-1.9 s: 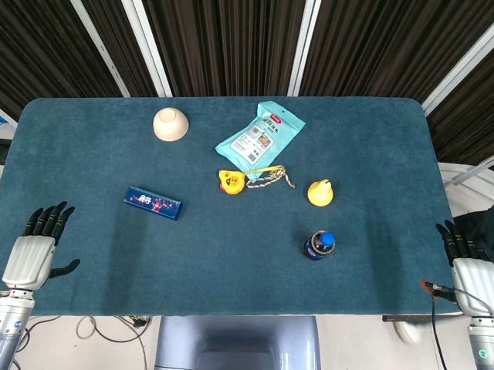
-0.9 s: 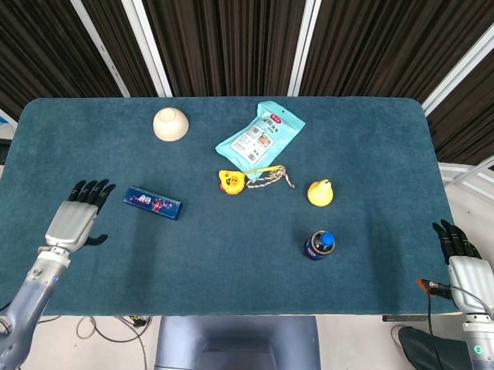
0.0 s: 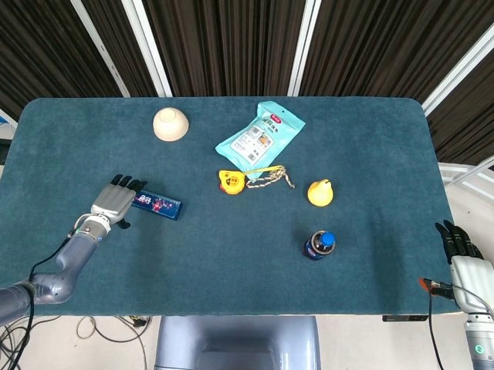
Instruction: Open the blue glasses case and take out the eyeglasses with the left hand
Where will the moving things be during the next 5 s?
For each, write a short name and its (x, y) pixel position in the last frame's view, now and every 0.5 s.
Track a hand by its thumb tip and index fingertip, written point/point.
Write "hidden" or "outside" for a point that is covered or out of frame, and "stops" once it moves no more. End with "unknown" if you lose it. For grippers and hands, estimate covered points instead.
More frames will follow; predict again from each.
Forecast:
blue glasses case: (153, 203) (155, 207) (154, 216) (151, 223) (150, 225) (150, 225) (150, 225) (149, 224) (147, 221) (147, 218) (146, 212)
left robot hand: (129, 225)/(147, 182) (140, 232)/(159, 190) (140, 244)/(161, 202) (135, 248)/(155, 207) (134, 241)/(150, 201) (132, 238)/(145, 200) (129, 237)/(140, 201) (128, 236)/(140, 201) (127, 232)/(137, 197) (125, 221)/(135, 194) (118, 204)/(124, 177)

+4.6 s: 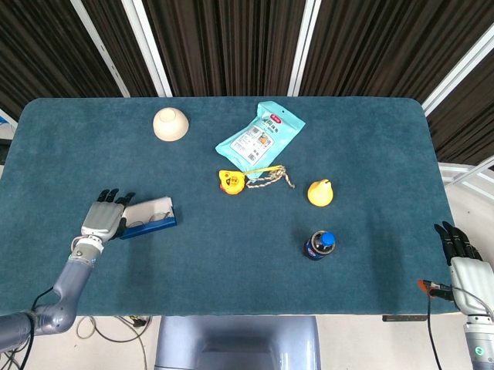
blue glasses case: (147, 217) (146, 211) (146, 211) (146, 211) (146, 211) (143, 225) (148, 242) (149, 245) (146, 250) (142, 256) (138, 265)
thin-framed eyeglasses: (147, 221) (147, 221) (147, 221) (147, 221) (147, 221) (152, 230) (159, 239) (161, 240) (155, 242) (147, 246) (136, 251)
left robot hand: (125, 219)/(134, 193) (116, 200)/(121, 173) (111, 224)/(119, 197) (108, 245)/(119, 219) (111, 252)/(123, 227) (127, 268)/(139, 246) (153, 271)/(169, 243) (154, 253)/(172, 221) (141, 247)/(157, 216) (124, 248)/(137, 221) (111, 251)/(118, 230)

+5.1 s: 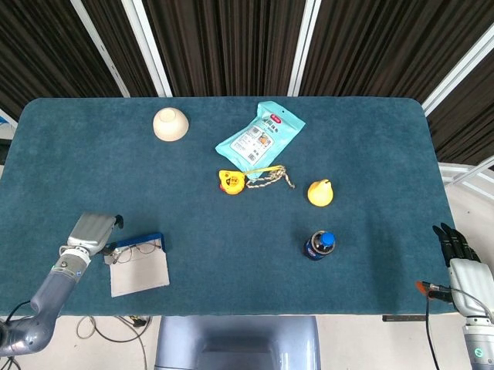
blue glasses case: (138, 265) (138, 265) (138, 265) (138, 265) (136, 265) (134, 258) (142, 235) (141, 222) (139, 221) (136, 222) (134, 220)
thin-framed eyeglasses: (136, 251) (136, 251) (136, 251) (136, 251) (135, 251) (137, 243) (147, 222) (147, 209) (145, 208) (142, 210) (142, 247)
left robot hand: (114, 247)/(121, 226) (125, 246)/(127, 233) (124, 251)/(125, 236) (126, 249)/(127, 235) (125, 246)/(127, 235) (128, 238)/(131, 227) (138, 216)/(140, 205) (137, 203)/(139, 193) (134, 202)/(137, 192) (130, 205)/(134, 194) (127, 203)/(130, 194)

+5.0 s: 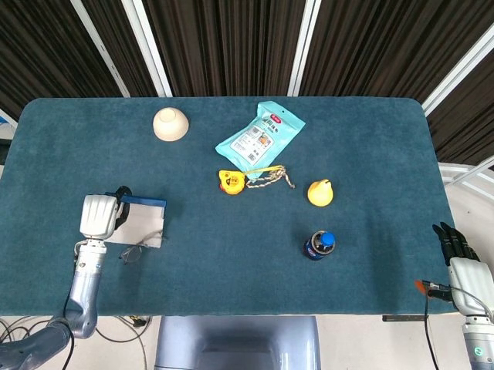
thin-framed eyeglasses: (142, 247) (147, 254) (147, 254) (147, 254) (147, 254) (147, 253) (147, 253) (147, 254) (169, 246) (203, 240) (208, 240)
left robot hand: (127, 203)/(130, 194) (124, 203)/(127, 193) (128, 209)/(128, 190) (131, 243)/(132, 225) (139, 253)/(139, 240) (146, 253)/(146, 243) (145, 251)/(145, 243) (146, 252)/(146, 244) (167, 245)/(168, 238) (201, 240)/(202, 233) (180, 242)/(182, 212)

